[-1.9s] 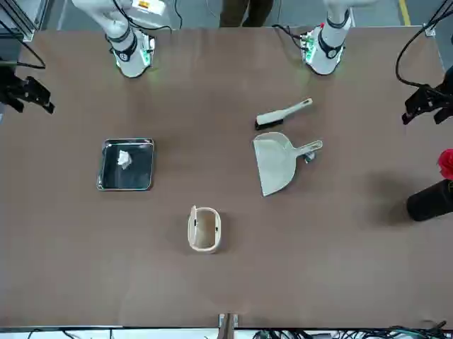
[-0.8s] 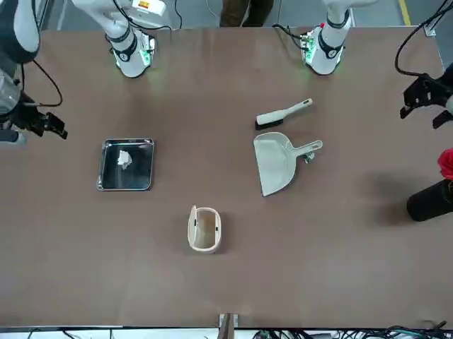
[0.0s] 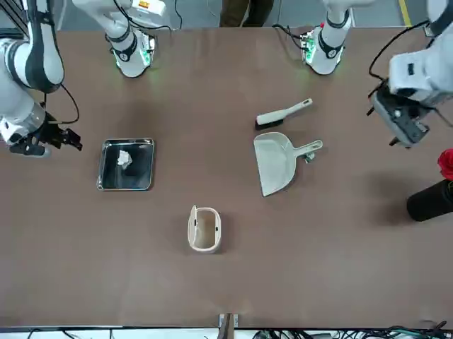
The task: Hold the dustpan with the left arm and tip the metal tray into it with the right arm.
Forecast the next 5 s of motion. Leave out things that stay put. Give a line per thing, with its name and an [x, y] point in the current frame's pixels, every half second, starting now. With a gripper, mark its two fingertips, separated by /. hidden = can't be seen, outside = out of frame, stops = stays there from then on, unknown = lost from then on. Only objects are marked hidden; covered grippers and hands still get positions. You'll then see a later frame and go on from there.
metal tray: [126, 165] [126, 165] [126, 165] [126, 165] [126, 165] [127, 165] [129, 167] [133, 169] [133, 174] [132, 171] [137, 170]
pale green dustpan: [279, 161] [279, 161] [279, 161] [279, 161] [279, 161] [279, 161] [279, 161] [280, 160] [280, 159] [274, 158] [254, 156]
crumpled white paper: [125, 160] [125, 160] [125, 160] [125, 160] [125, 160] [125, 159] [127, 160] [131, 162] [132, 167] [131, 163] [137, 162]
left gripper: [81, 149]/[59, 147] [90, 157]/[72, 155] [101, 162]/[86, 161] [108, 162]/[98, 164] [108, 162]/[101, 164] [109, 163]/[104, 165] [111, 164]/[108, 166] [115, 166]/[112, 169] [110, 168]/[108, 171] [109, 169]/[108, 172] [115, 168]/[113, 171]
right gripper: [368, 114]/[391, 145] [340, 134]/[357, 154] [317, 152]/[332, 163] [307, 159]/[321, 168] [303, 156]/[314, 166] [304, 154]/[310, 165] [306, 152]/[310, 162] [306, 152]/[311, 162] [307, 151]/[311, 162] [300, 148]/[304, 159] [280, 142]/[285, 154]

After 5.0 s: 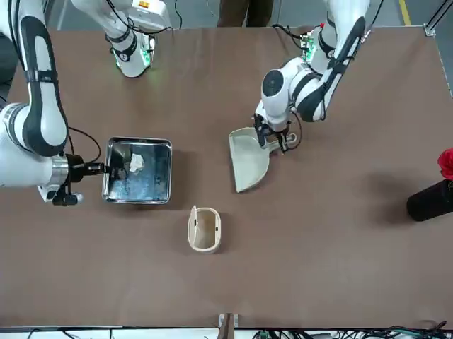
metal tray: [137, 170] [145, 165] [147, 148] [157, 141] [175, 135] [184, 133] [186, 141] [191, 147] [180, 150] [153, 153] [127, 151]
pale green dustpan: [254, 156] [234, 150] [223, 147] [221, 150] [220, 151] [220, 152] stops
crumpled white paper: [137, 162] [145, 157] [151, 147] [180, 155] [200, 154] [207, 154] [212, 158] [222, 157] [223, 160] [223, 161] [226, 160]
left gripper: [115, 168]/[113, 171] [119, 162]/[118, 165] [120, 143]/[119, 147] [133, 133]/[131, 137] [157, 125]/[155, 128] [178, 118]/[175, 121] [185, 119]/[183, 121] [190, 125]/[188, 128] [179, 136]/[177, 139] [136, 140]/[134, 144] [101, 139]/[100, 143]
right gripper: [280, 142]/[285, 154] [258, 136]/[263, 148] [246, 133]/[250, 145] [243, 135]/[247, 147] [242, 136]/[246, 147] [243, 136]/[247, 148] [243, 137]/[247, 148] [243, 137]/[247, 149] [243, 138]/[247, 149] [244, 138]/[248, 149] [248, 136]/[252, 149]

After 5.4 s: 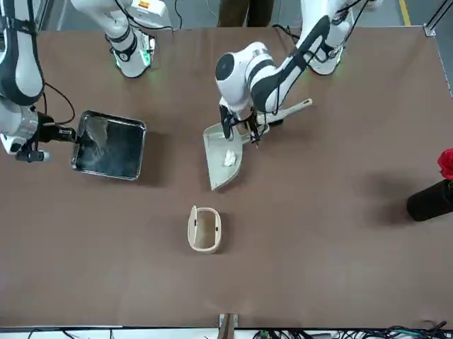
metal tray: [109, 145] [116, 157] [120, 164] [122, 164] stops
pale green dustpan: [227, 152] [240, 155] [253, 162] [263, 176] [269, 188] [263, 197] [256, 208] [253, 218] [248, 222] [240, 223] [234, 225]
crumpled white paper: [230, 158] [243, 162] [256, 169] [268, 181] [275, 192] [269, 201] [252, 205] [234, 205] [229, 209] [222, 211] [219, 217]
left gripper: [82, 137]/[81, 141] [91, 150]/[90, 153] [97, 158]/[96, 161] [99, 159]/[97, 162] [101, 161]/[98, 163] [92, 163]/[82, 164] [76, 158]/[56, 158] [65, 139]/[36, 138] [61, 130]/[30, 129] [61, 127]/[30, 127] [60, 125]/[29, 125]
right gripper: [252, 134]/[257, 147] [269, 136]/[273, 149] [284, 141]/[288, 154] [295, 149]/[300, 163] [302, 156]/[307, 169] [297, 163]/[302, 176] [289, 174]/[294, 188] [283, 182]/[289, 198] [280, 188]/[286, 206] [272, 188]/[277, 209] [266, 188]/[271, 209]

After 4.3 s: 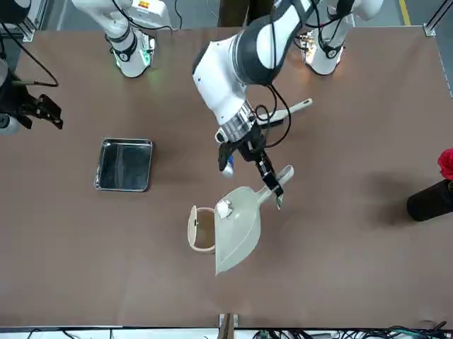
pale green dustpan: [243, 222] [237, 224] [232, 226] [230, 227] [228, 225] [237, 205] [253, 184] [269, 166] [275, 156] [279, 153] [278, 157]
crumpled white paper: [224, 209] [220, 215] [215, 221] [208, 227] hidden hidden [205, 240] stops
right gripper: [274, 189]/[280, 208] [269, 188]/[273, 209] [264, 187]/[268, 208] [260, 186]/[265, 205] [259, 182]/[263, 201] [270, 165]/[272, 186] [289, 152]/[289, 173] [303, 148]/[303, 165] [306, 148]/[306, 162] stops

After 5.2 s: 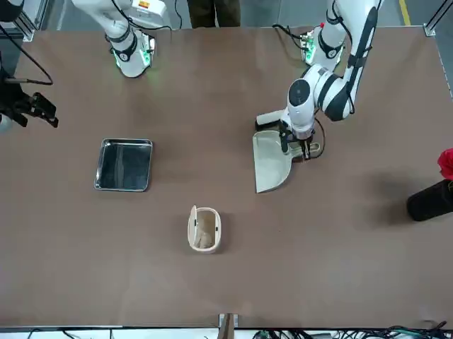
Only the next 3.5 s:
right gripper: [304, 150]/[306, 162] [300, 151]/[311, 163] [325, 145]/[343, 151] [358, 136]/[382, 137] [391, 128]/[421, 125] [414, 125]/[451, 124] [414, 123]/[451, 123] [413, 121]/[449, 120]

